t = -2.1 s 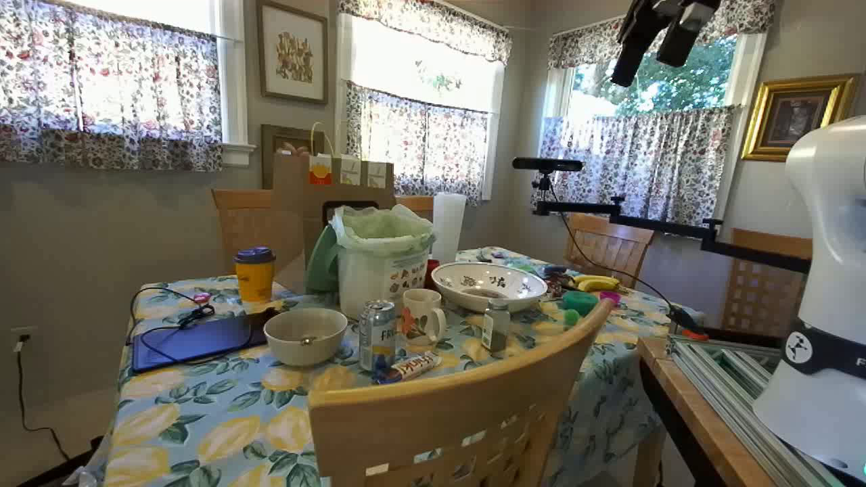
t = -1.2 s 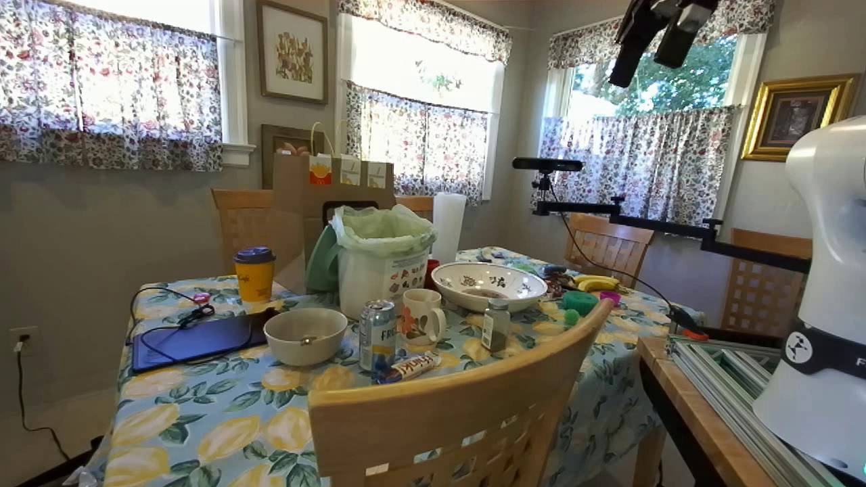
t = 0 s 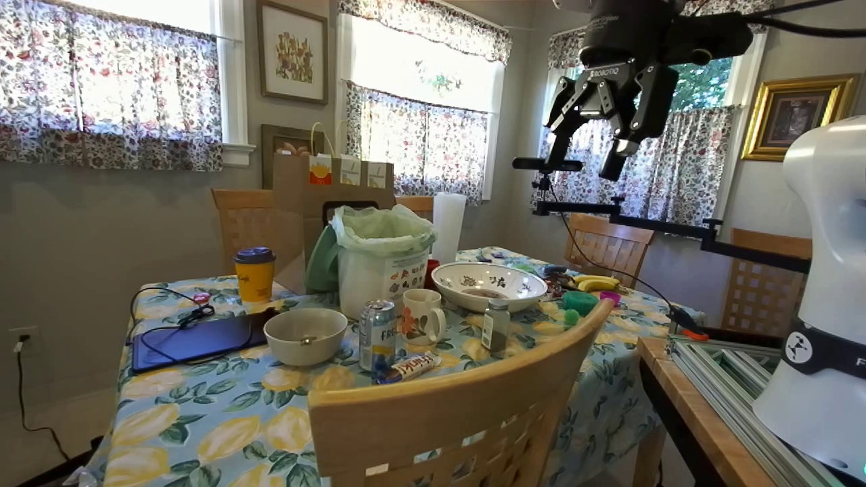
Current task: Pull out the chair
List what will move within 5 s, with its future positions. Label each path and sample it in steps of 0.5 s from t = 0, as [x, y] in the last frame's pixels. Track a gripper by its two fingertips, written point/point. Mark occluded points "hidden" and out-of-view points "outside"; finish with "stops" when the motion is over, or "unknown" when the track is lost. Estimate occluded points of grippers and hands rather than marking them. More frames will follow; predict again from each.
gripper: [552, 167]/[603, 179] [559, 181]/[626, 194] [559, 187]/[628, 201] [556, 203]/[623, 218] [552, 228]/[618, 243] [550, 257]/[626, 271] [544, 294]/[625, 314] [539, 304]/[618, 328] [539, 304]/[618, 328] [521, 301]/[597, 331] [508, 317]/[574, 357]

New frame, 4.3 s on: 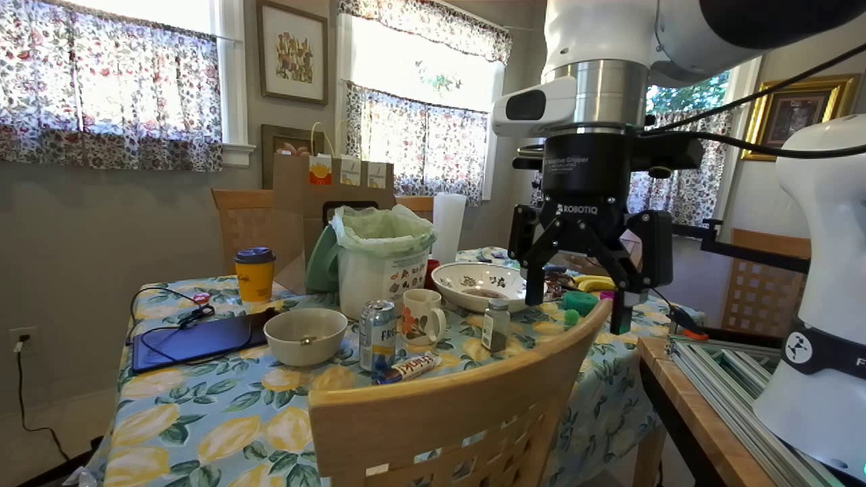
wooden chair: [457, 425] [457, 425] [457, 425] [457, 425] [457, 425] [459, 427] [465, 433] [477, 444] [490, 455] [564, 465] [657, 469]
gripper: [534, 304]/[613, 329] [510, 306]/[579, 342] [508, 332]/[571, 373] [495, 354]/[554, 400] [495, 374]/[517, 395] [495, 375]/[514, 393] [498, 383]/[519, 400] [504, 395]/[527, 413] [514, 419]/[541, 440] [539, 456]/[574, 483] outside

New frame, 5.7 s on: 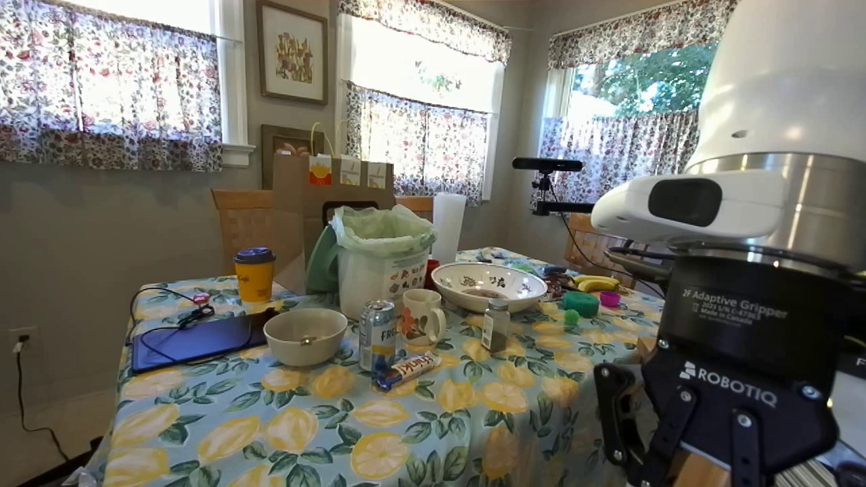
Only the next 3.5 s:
wooden chair: [701, 465] [699, 464] [698, 463] [698, 463] [698, 463] [708, 454] [714, 449] [718, 446]
gripper: outside outside outside outside outside outside [601, 455]/outside [651, 326]/[823, 322]

